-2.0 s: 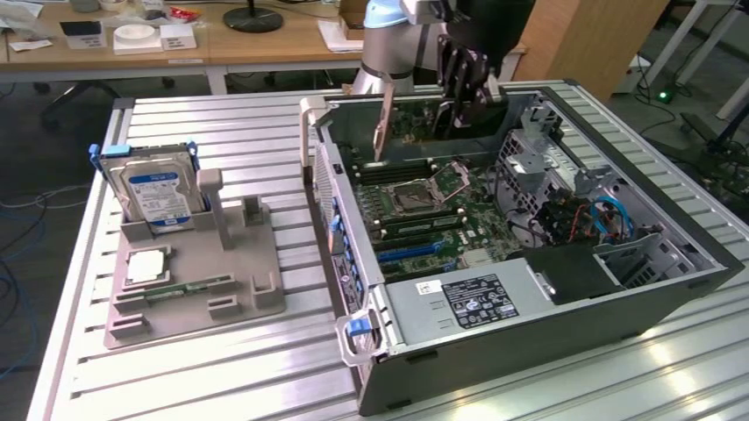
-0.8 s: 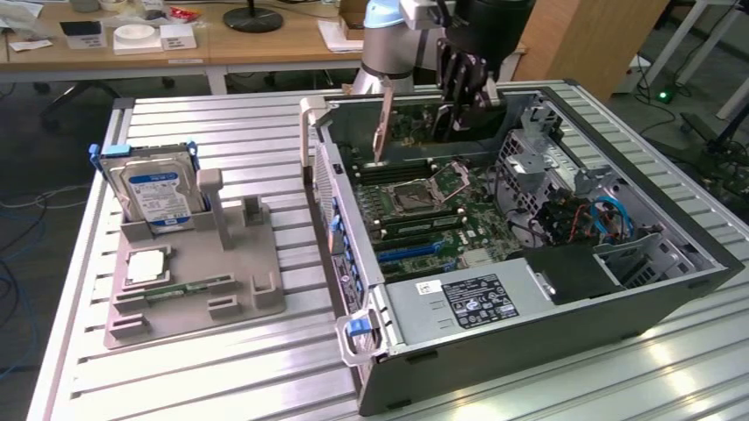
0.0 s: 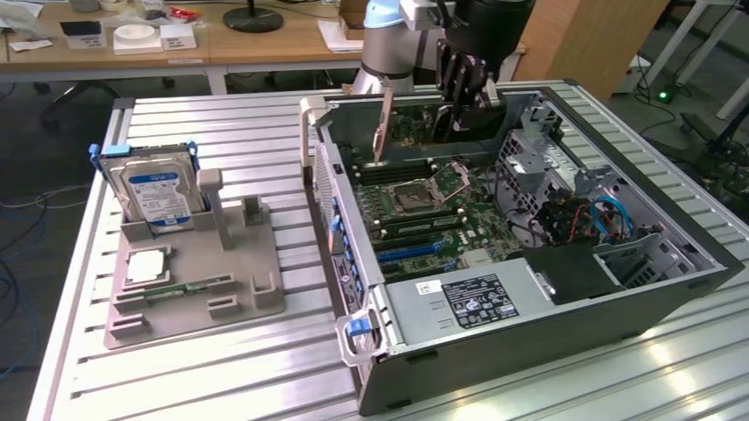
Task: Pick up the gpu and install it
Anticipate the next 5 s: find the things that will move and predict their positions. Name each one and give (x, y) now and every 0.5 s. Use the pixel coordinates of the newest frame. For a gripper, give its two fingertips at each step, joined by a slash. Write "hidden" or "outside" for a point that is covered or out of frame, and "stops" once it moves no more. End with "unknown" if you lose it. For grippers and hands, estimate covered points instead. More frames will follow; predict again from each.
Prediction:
graphics card with metal bracket: (439, 123) (439, 124) (439, 124) (440, 125) (441, 127) (441, 130) (440, 132) (440, 134) (439, 136) stops
gripper: (445, 131)/(450, 140) (445, 131)/(450, 141) (445, 132)/(450, 142) (446, 133)/(451, 143) (447, 134)/(452, 144) (447, 136)/(452, 146) (448, 136)/(452, 146) (447, 139)/(452, 149) (446, 145)/(451, 155) stops

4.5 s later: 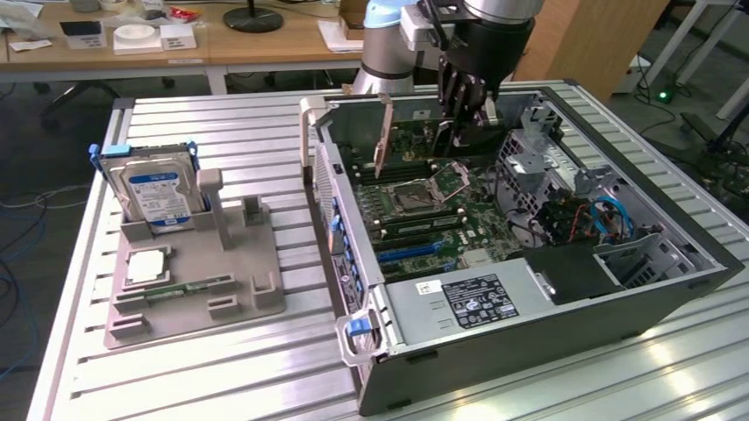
graphics card with metal bracket: (439, 138) (438, 140) (437, 143) (436, 147) (434, 152) (433, 157) (432, 160) (432, 162) (431, 164) (429, 168) (428, 172)
gripper: (446, 145)/(451, 155) (445, 146)/(450, 156) (443, 149)/(448, 159) (442, 154)/(447, 164) (441, 159)/(446, 169) (440, 163)/(444, 173) (438, 168)/(443, 178) (438, 169)/(442, 179) (438, 171)/(443, 181) (439, 174)/(443, 184) (435, 177)/(440, 188)

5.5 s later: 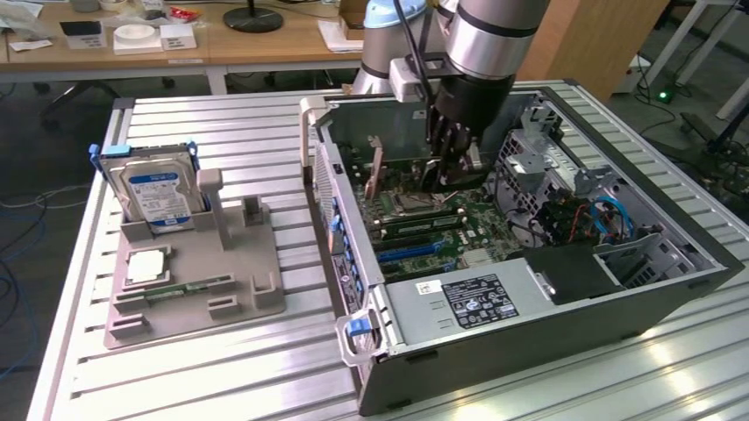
graphics card with metal bracket: (426, 174) (425, 176) (425, 180) (424, 184) (423, 189) (422, 194) (420, 199) (417, 205) (415, 208) stops
gripper: (434, 181)/(438, 191) (433, 183)/(438, 194) (433, 186)/(437, 196) (431, 189)/(435, 199) (431, 195)/(435, 205) (432, 201)/(436, 211) (428, 206)/(433, 216) (426, 211)/(430, 221) (424, 215)/(429, 226) stops

